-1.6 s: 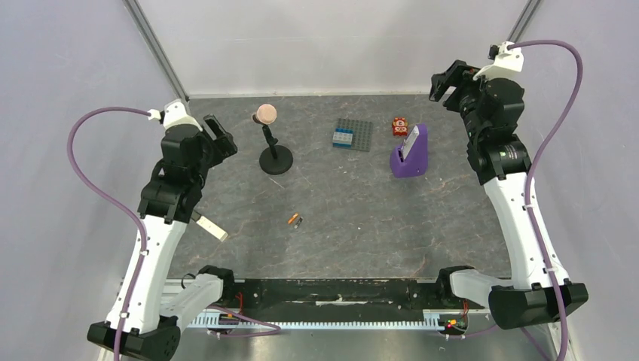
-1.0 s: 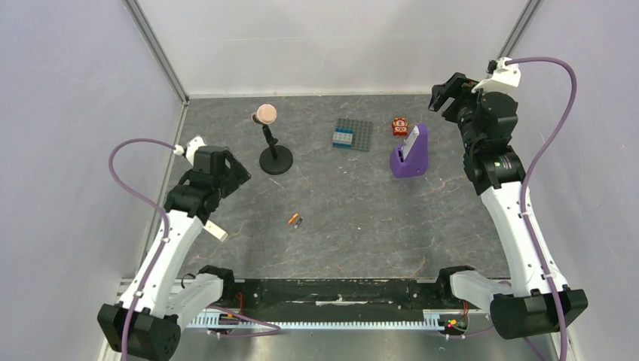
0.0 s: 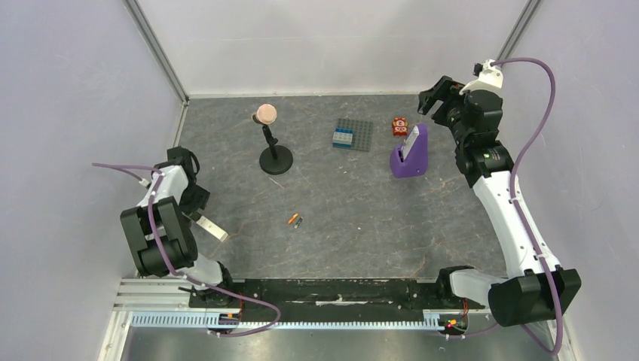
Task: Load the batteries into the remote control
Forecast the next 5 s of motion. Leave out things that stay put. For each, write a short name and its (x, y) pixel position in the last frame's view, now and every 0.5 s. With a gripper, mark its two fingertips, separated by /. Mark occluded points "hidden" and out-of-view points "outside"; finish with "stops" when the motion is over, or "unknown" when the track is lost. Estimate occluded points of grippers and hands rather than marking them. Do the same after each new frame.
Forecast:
white remote control: (208, 225) (212, 223) (226, 218) (256, 205) (282, 177) (298, 167) (299, 166) (293, 163) (303, 173) (309, 184) (304, 192)
white battery cover: (211, 227) (216, 224) (230, 220) (258, 209) (283, 180) (299, 171) (300, 170) (295, 167) (305, 175) (311, 186) (306, 193)
robot's left gripper: (189, 226)/(201, 210) (197, 224)/(205, 213) (213, 219)/(218, 213) (240, 197)/(246, 191) (273, 163)/(277, 160) (299, 149)/(301, 151) (302, 149)/(303, 151) (293, 148)/(301, 155) (283, 172)/(290, 189) (281, 182)/(287, 200) (285, 185)/(287, 201)
robot's right gripper: (423, 93)/(448, 101) (430, 93)/(458, 101) (425, 96)/(452, 104) (386, 124)/(406, 127) (316, 181)/(327, 164) (300, 190)/(306, 177) (297, 185)/(297, 181) (294, 180)/(297, 173) (314, 191)/(316, 182) (319, 198)/(319, 188) (313, 207)/(312, 197)

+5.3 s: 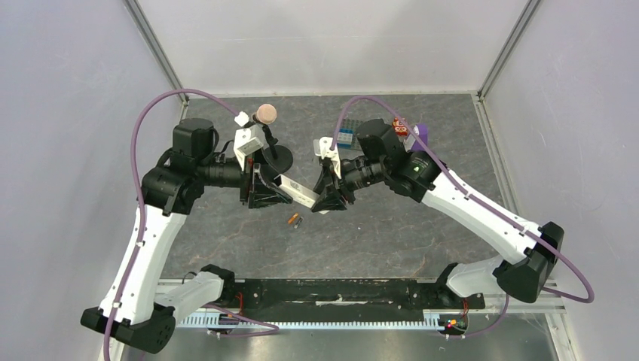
white remote control: (302, 194) (303, 196) (302, 193) (304, 188) (307, 185) (305, 178) (305, 176) (307, 178) stops
white battery cover: (304, 195) (305, 197) (304, 194) (307, 188) (310, 186) (308, 179) (308, 176) (310, 178) stops
robot's left gripper: (292, 185)/(292, 199) (293, 189)/(293, 198) (294, 188)/(294, 197) (292, 179)/(294, 190) (293, 178)/(293, 190) (290, 170)/(291, 182) (291, 167)/(293, 179) (292, 170)/(293, 182) (295, 168)/(297, 178) stops
robot's right gripper: (311, 207)/(310, 197) (313, 211)/(311, 201) (311, 213)/(310, 191) (320, 190)/(328, 166) (328, 179)/(324, 171) (328, 175)/(319, 173) (322, 178)/(317, 177) (327, 181)/(322, 181) (321, 178)/(318, 180) (328, 178)/(326, 179) (330, 177)/(329, 181)

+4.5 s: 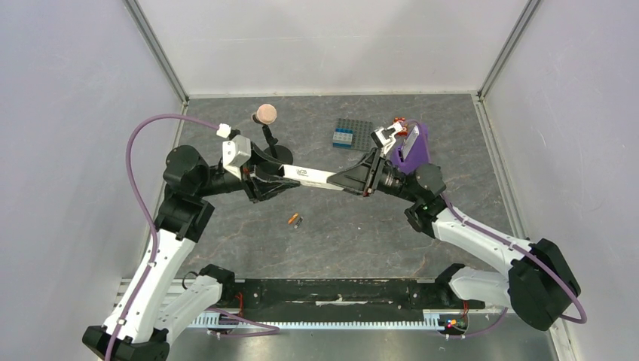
white remote control: (313, 178) (309, 178) (306, 178) (306, 178) (306, 178) (306, 179) (303, 187) (301, 195) (299, 202) (300, 202) (302, 206)
white battery cover: (316, 179) (312, 179) (309, 179) (309, 179) (309, 179) (311, 179) (318, 178) (324, 177) (333, 178) (351, 194) (356, 198)
robot's left gripper: (297, 170)/(299, 179) (297, 167)/(299, 177) (298, 167)/(300, 176) (298, 168)/(300, 177) (298, 168)/(300, 177) (298, 168)/(300, 178) (295, 176)/(298, 185) (293, 185)/(295, 194) (294, 192)/(295, 201) stops
robot's right gripper: (328, 178)/(326, 179) (331, 177)/(329, 180) (328, 181)/(331, 184) (328, 179)/(331, 184) (327, 179)/(328, 186) (327, 184)/(327, 187) (328, 188)/(328, 188) (337, 175)/(336, 175) (355, 184)/(355, 184) (371, 196)/(387, 203) (325, 209)/(334, 187)

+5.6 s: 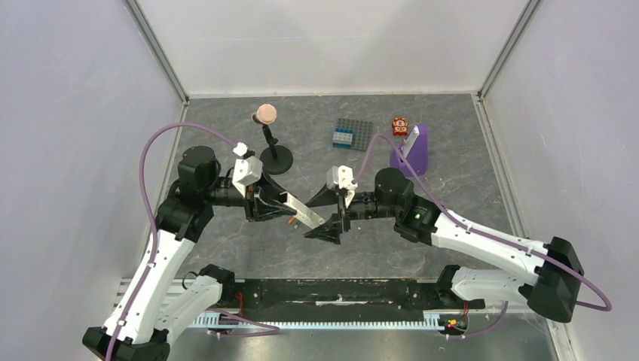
white remote control: (304, 211) (303, 208) (324, 209) (333, 215) (322, 214) (306, 212) (300, 208) (277, 196) (248, 182) (235, 185) (228, 188)
robot's left gripper: (297, 200)/(296, 210) (296, 199)/(296, 210) (252, 154)/(273, 168) (231, 163)/(253, 160) (284, 196)/(294, 191) (285, 191)/(296, 186) (287, 194)/(297, 188) (291, 192)/(294, 191) (238, 166)/(242, 164) (223, 170)/(228, 167) (216, 173)/(221, 170)
robot's right gripper: (305, 233)/(305, 205) (302, 222)/(303, 212) (323, 213)/(329, 207) (337, 225)/(345, 221) (309, 226)/(316, 222) (299, 220)/(306, 216) (294, 217)/(301, 213) (288, 219)/(306, 210) (300, 218)/(312, 213) (288, 219)/(304, 215) (289, 218)/(301, 217)

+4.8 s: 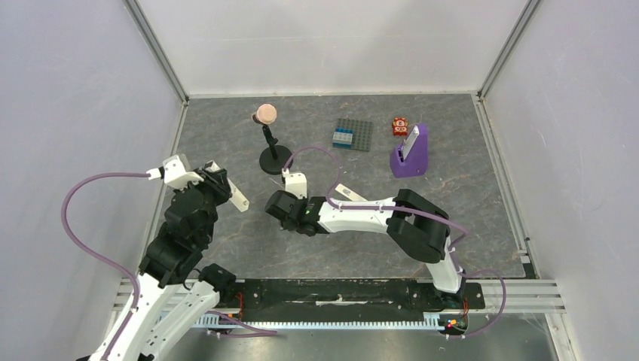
white remote control: (229, 187) (228, 189) (233, 191) (265, 193) (293, 193) (301, 193) (301, 200) (301, 206) stops
dark battery: hidden hidden hidden hidden hidden (317, 206) (312, 209) hidden hidden hidden (307, 216)
robot's left gripper: (218, 172)/(223, 170) (216, 175)/(221, 172) (217, 176)/(222, 174) (245, 175)/(250, 175) (299, 175)/(303, 178) (306, 167)/(309, 169) (300, 183)/(302, 182) (298, 187)/(300, 186) stops
robot's right gripper: (285, 218)/(297, 216) (296, 219)/(307, 218) (300, 219)/(302, 219) (322, 208)/(322, 207) (330, 198)/(331, 198) (316, 207)/(317, 206) (312, 209)/(313, 208) (312, 217)/(313, 217) (312, 218)/(313, 217) (308, 215)/(310, 214) (306, 214)/(313, 211)

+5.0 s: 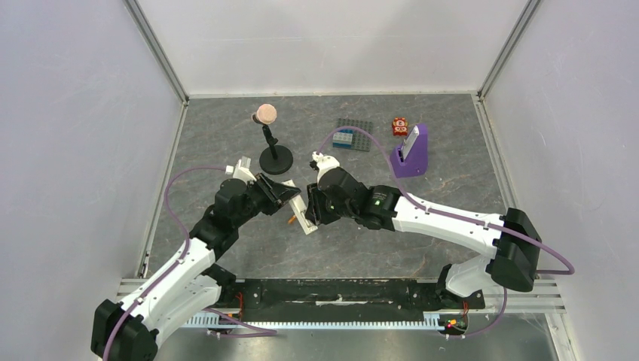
white remote control: (302, 207) (302, 201) (302, 196) (303, 190) (303, 185) (299, 186) (293, 187) (293, 200) (293, 212) (292, 218) (284, 217)
dark battery: (307, 216) (308, 211) (310, 206) (312, 198) (311, 193) (307, 196) (301, 200) (299, 211) (300, 220) (311, 231) hidden
robot's left gripper: (296, 192)/(298, 190) (296, 188)/(298, 185) (297, 181)/(298, 178) (297, 175)/(297, 171) (297, 171)/(297, 167) (297, 173)/(296, 169) (287, 170)/(290, 167) (288, 186)/(292, 184) (286, 200)/(290, 198) (286, 201)/(291, 199) (277, 198)/(282, 196)
robot's right gripper: (306, 214)/(313, 211) (303, 209)/(320, 204) (312, 198)/(332, 194) (320, 195)/(337, 193) (324, 191)/(335, 190) (320, 191)/(334, 190) (314, 203)/(330, 197) (317, 222)/(332, 216) (318, 227)/(331, 223) (321, 229)/(335, 225) (317, 229)/(328, 225)

